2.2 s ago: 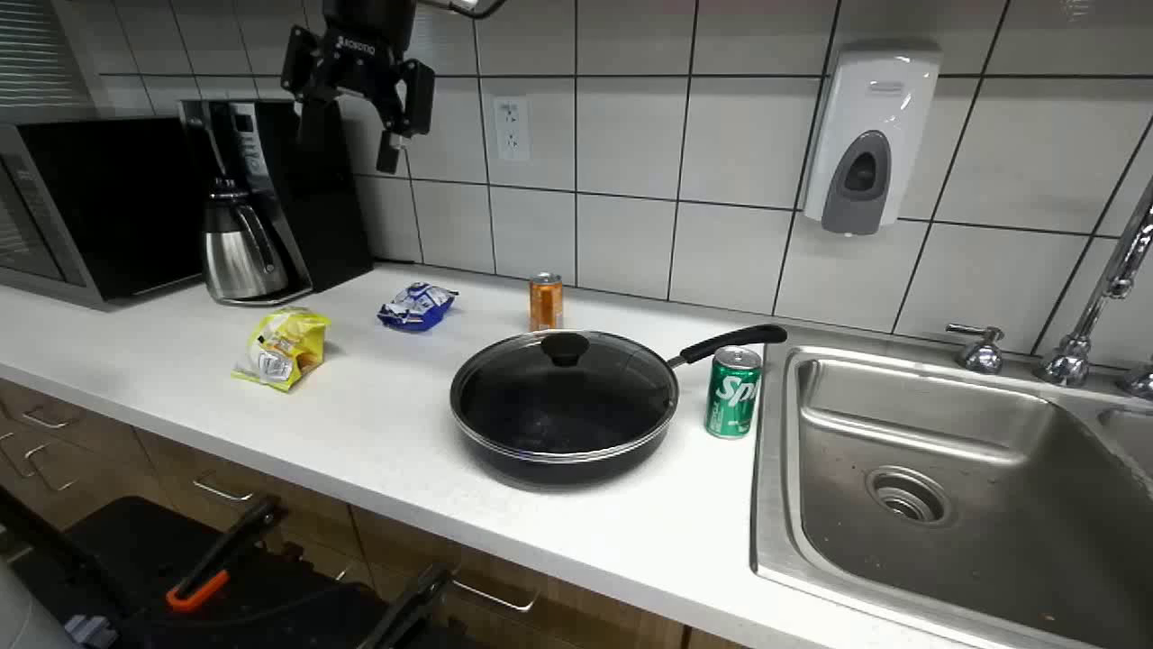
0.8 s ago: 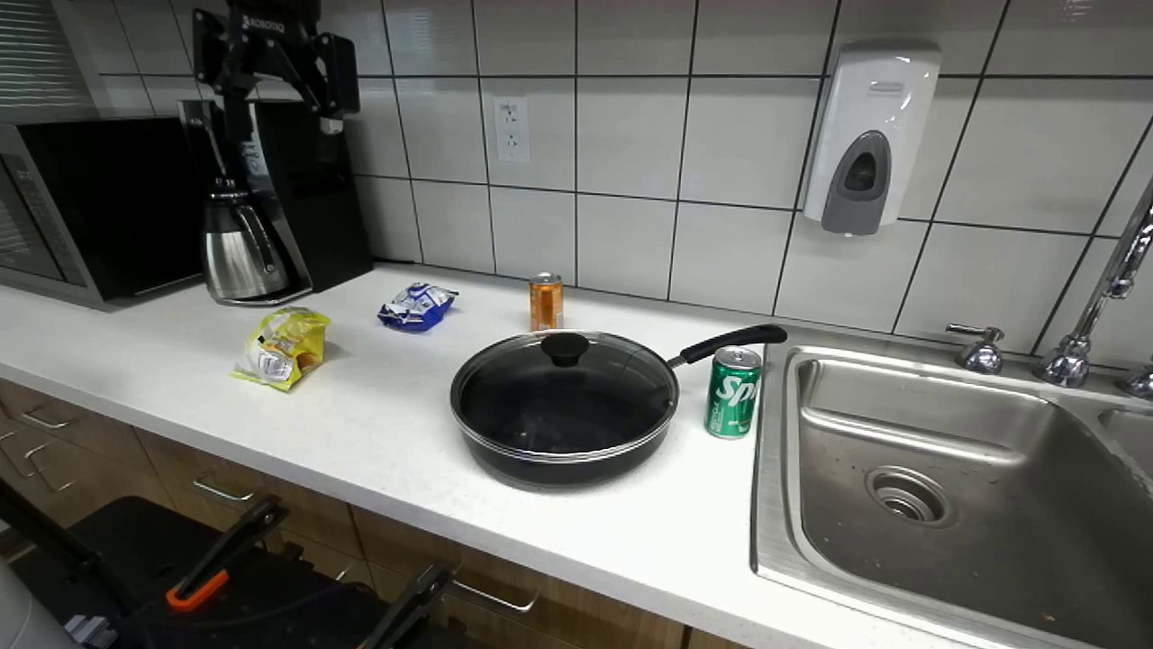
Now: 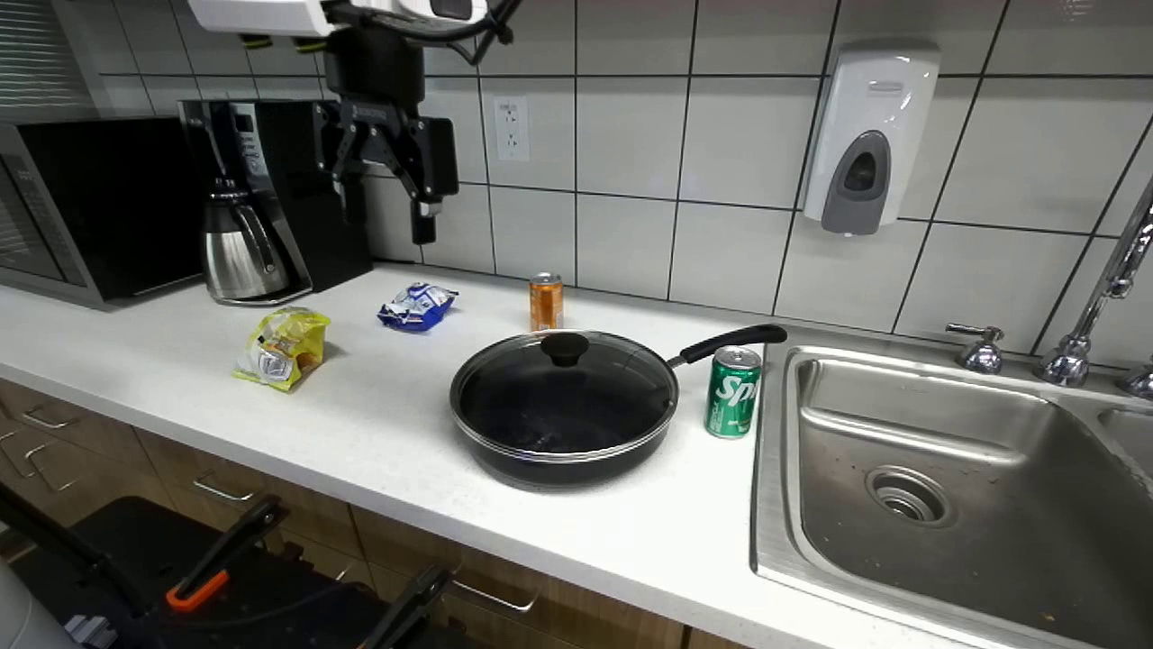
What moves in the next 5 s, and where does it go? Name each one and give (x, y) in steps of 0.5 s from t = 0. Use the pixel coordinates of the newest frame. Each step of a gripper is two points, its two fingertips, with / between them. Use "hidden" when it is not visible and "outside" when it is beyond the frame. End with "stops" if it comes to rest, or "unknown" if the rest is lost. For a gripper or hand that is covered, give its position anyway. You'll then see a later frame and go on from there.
gripper: (427, 241)/(360, 224) (508, 291)/(447, 273) (550, 331)/(495, 307) (567, 344)/(514, 321) (582, 363)/(527, 340) (596, 362)/(540, 342) (602, 362)/(547, 343) (600, 360)/(546, 341) (598, 361)/(543, 341) (590, 362)/(542, 345) (582, 362)/(545, 349)

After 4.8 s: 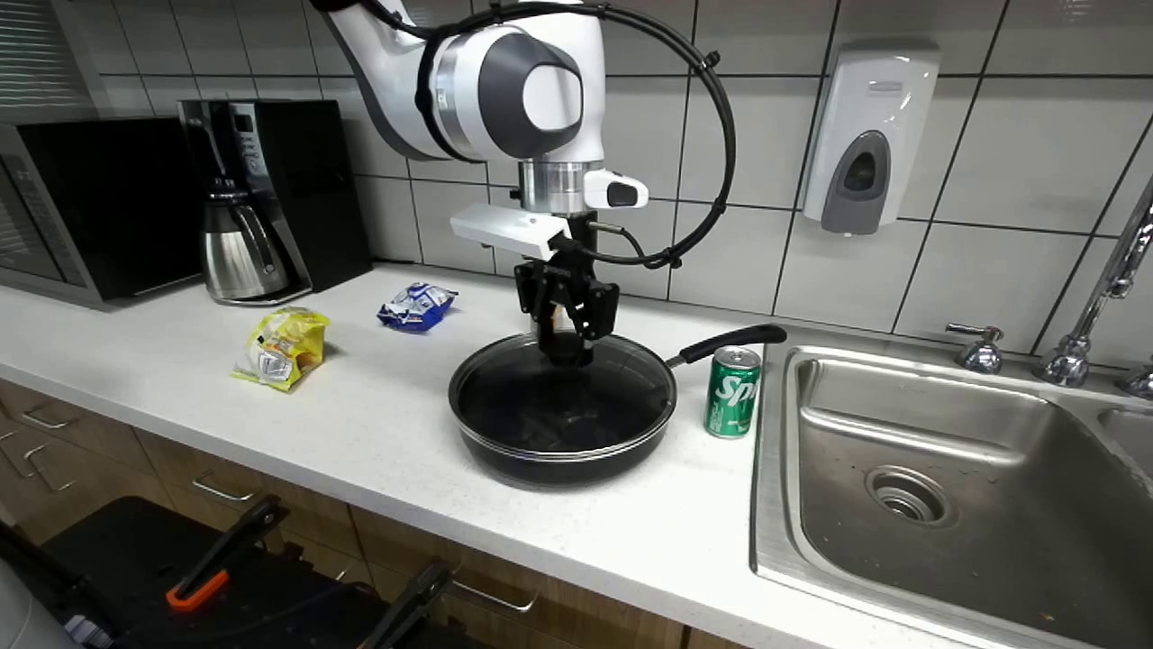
glass lid with black knob: (562, 393) (530, 370) (452, 319) (406, 314) (360, 308) (350, 328) (351, 348) (360, 356) (373, 366) (376, 378) (388, 380)
gripper: (585, 364)/(548, 351) (553, 336)/(515, 325) (484, 286)/(444, 279) (434, 273)/(394, 266) (396, 279)/(355, 271) (385, 300)/(344, 293) (387, 322)/(345, 315) (392, 331)/(351, 325) (400, 339)/(359, 337) (401, 349)/(359, 348) (412, 352)/(371, 353)

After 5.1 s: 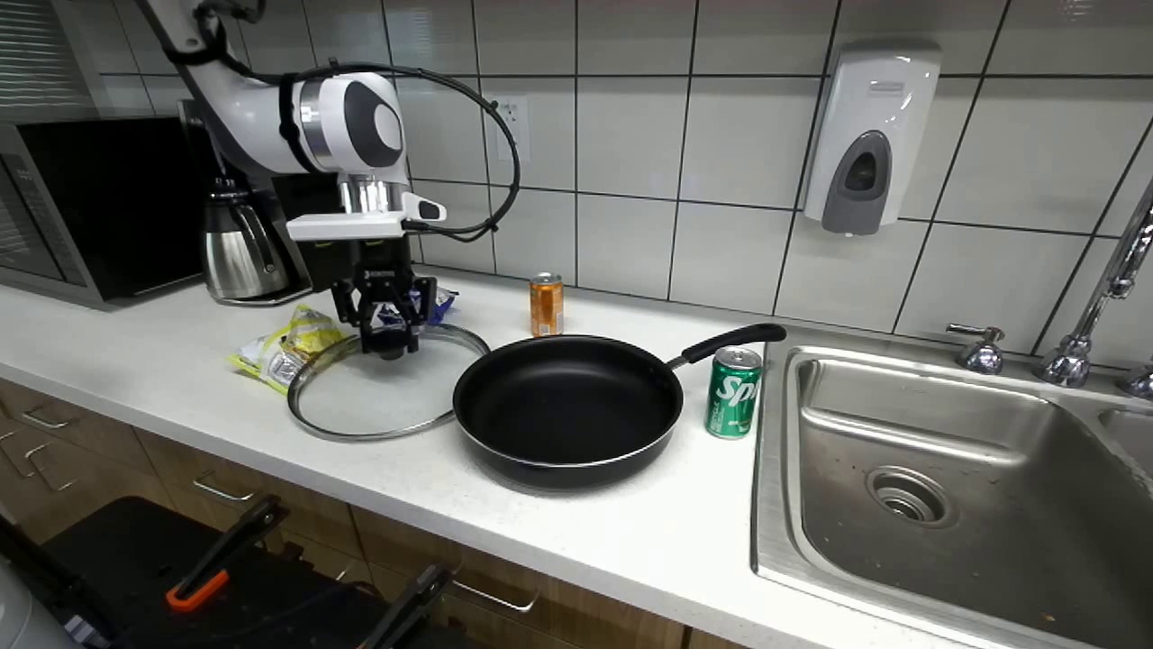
gripper: (412, 352)/(372, 353) (416, 350)/(370, 351) (412, 312)/(354, 309) (383, 282)/(324, 273) (372, 278)/(312, 268) (372, 278)/(312, 268) (372, 278)/(312, 268) (372, 278)/(312, 268) (372, 278)/(312, 268) (372, 278)/(312, 268) (401, 288)/(345, 284)

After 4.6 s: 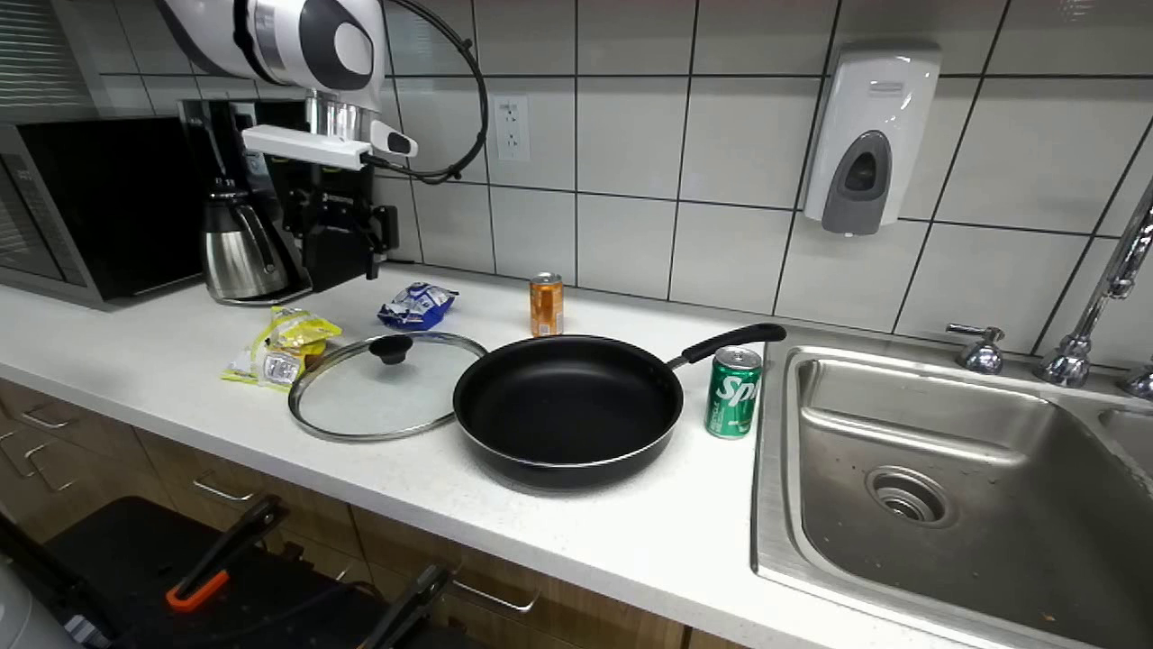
blue snack bag: (416, 306) (416, 306) (416, 306) (416, 306) (416, 306) (416, 306) (417, 306) (418, 303) (420, 284) (421, 265) (405, 254)
gripper: (372, 279)/(312, 268) (413, 290)/(359, 288) (437, 293)/(389, 297) (440, 293)/(394, 295) (444, 300)/(399, 302) (443, 294)/(399, 296) (432, 300)/(400, 301) (419, 304)/(413, 304) (417, 296)/(417, 296) (414, 263)/(414, 263) (396, 250)/(396, 250)

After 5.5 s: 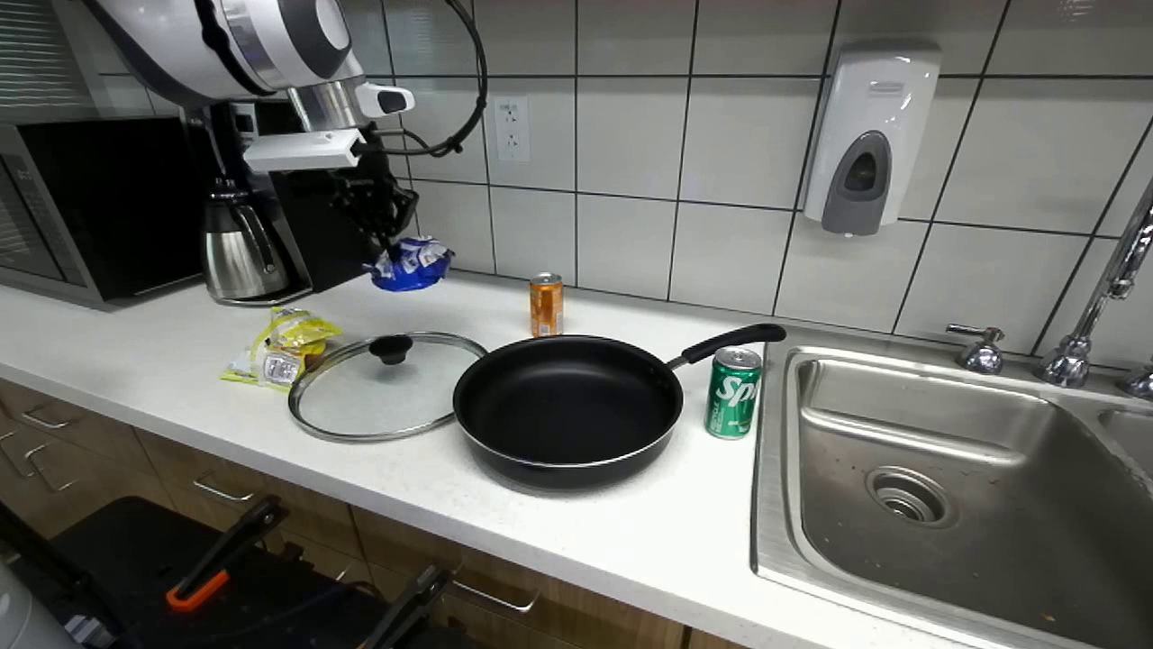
blue snack bag: (409, 265) (429, 284) (484, 316) (529, 349) (550, 379) (571, 409) (591, 428) stops
gripper: (396, 259)/(396, 259) (412, 274)/(412, 274) (462, 306)/(461, 306) (515, 338)/(515, 338) (530, 378)/(530, 378) (555, 404)/(554, 404) (572, 416)/(572, 416) (589, 413)/(587, 411) (600, 383)/(571, 362) (553, 314)/(501, 292) (470, 278)/(414, 261)

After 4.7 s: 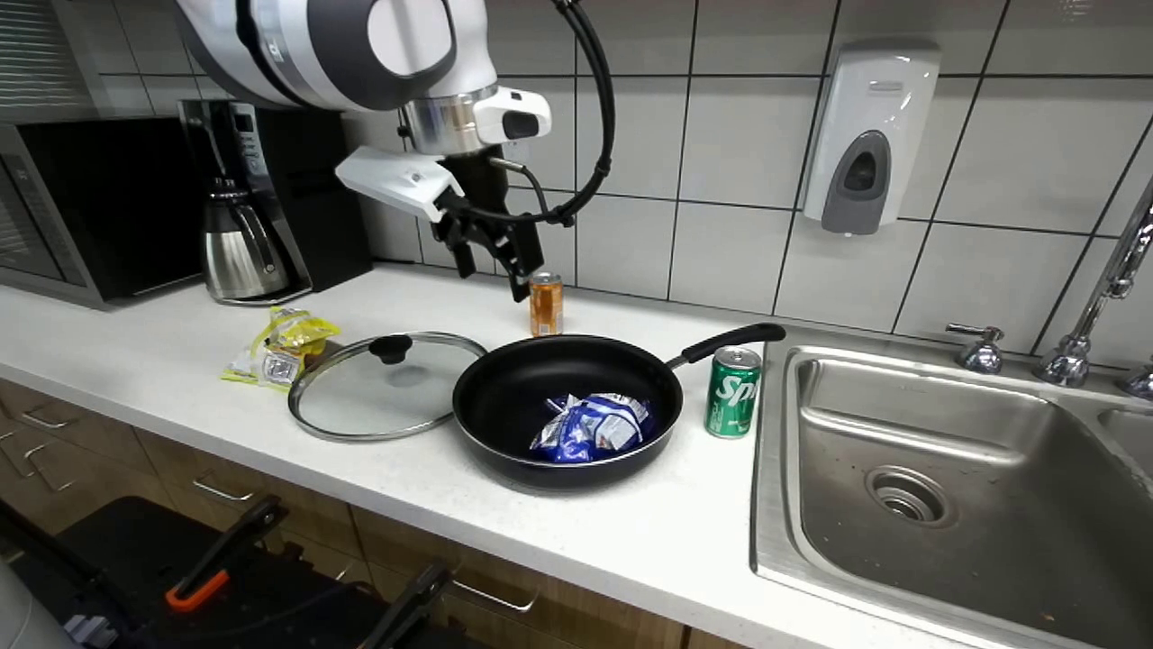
gripper: (524, 297)/(470, 277) (445, 274)/(386, 257) (384, 266)/(322, 250) (344, 282)/(281, 269) (332, 304)/(271, 295) (303, 308)/(238, 301) (299, 310)/(234, 302) (300, 312)/(235, 304) (306, 311)/(246, 303) (288, 321)/(226, 314) (289, 327)/(229, 320)

